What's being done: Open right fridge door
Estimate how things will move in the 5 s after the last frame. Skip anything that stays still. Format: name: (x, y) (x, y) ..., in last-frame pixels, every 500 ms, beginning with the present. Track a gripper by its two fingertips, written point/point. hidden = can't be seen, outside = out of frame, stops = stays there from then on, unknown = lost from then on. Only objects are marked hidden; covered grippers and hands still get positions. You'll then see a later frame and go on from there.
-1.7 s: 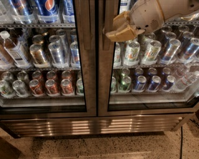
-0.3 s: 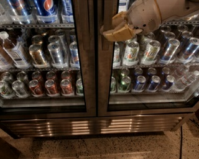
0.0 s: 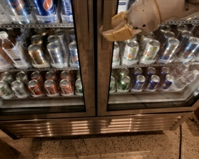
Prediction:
robot gripper: (102, 33)/(100, 30) (103, 33)/(100, 30) (103, 33)/(100, 30) (102, 32)/(100, 29) (100, 28)/(99, 25) (101, 28)/(99, 25) (102, 28)/(100, 25) (101, 28)/(99, 25) (101, 28)/(99, 25) (100, 29)/(99, 26) (100, 27)/(99, 25)

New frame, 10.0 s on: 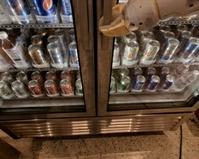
robot gripper: (99, 28)/(99, 23) (99, 28)/(100, 23) (99, 28)/(100, 22) (100, 29)/(102, 22) (100, 30)/(102, 21) (100, 30)/(103, 20) (101, 30)/(104, 19) (101, 31)/(104, 18) (101, 32)/(105, 17) (102, 33)/(106, 17) (102, 34)/(106, 16)

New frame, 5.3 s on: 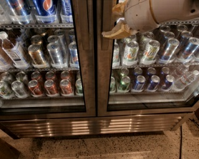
robot gripper: (102, 34)/(106, 16) (102, 33)/(107, 15) (103, 33)/(107, 14) (103, 33)/(107, 14) (104, 32)/(108, 13) (103, 33)/(108, 13) (104, 33)/(108, 12) (104, 33)/(108, 12) stops

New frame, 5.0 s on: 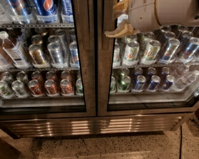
robot gripper: (105, 33)/(110, 12) (104, 33)/(110, 12) (106, 30)/(110, 13) (110, 24)/(112, 14) (113, 19)/(113, 15) (114, 20)/(115, 16) (116, 21)/(116, 17) (117, 22)/(117, 18) (118, 23)/(118, 19) (118, 24)/(119, 20) (120, 25)/(121, 21)

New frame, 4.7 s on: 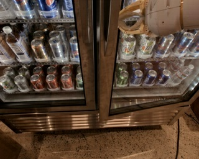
steel-framed glass fridge door: (150, 56) (150, 57) (151, 58) (152, 59) (152, 59) (152, 59) (152, 60) (151, 59) (152, 60) (153, 61) (154, 61)
robot gripper: (118, 25)/(119, 20) (121, 26)/(122, 22) (124, 27)/(125, 23) (127, 31)/(128, 26) (127, 30)/(128, 25) (127, 34)/(127, 23) (126, 46)/(126, 18) (140, 78)/(133, 1) (162, 92)/(152, 7) (179, 102)/(167, 13) outside

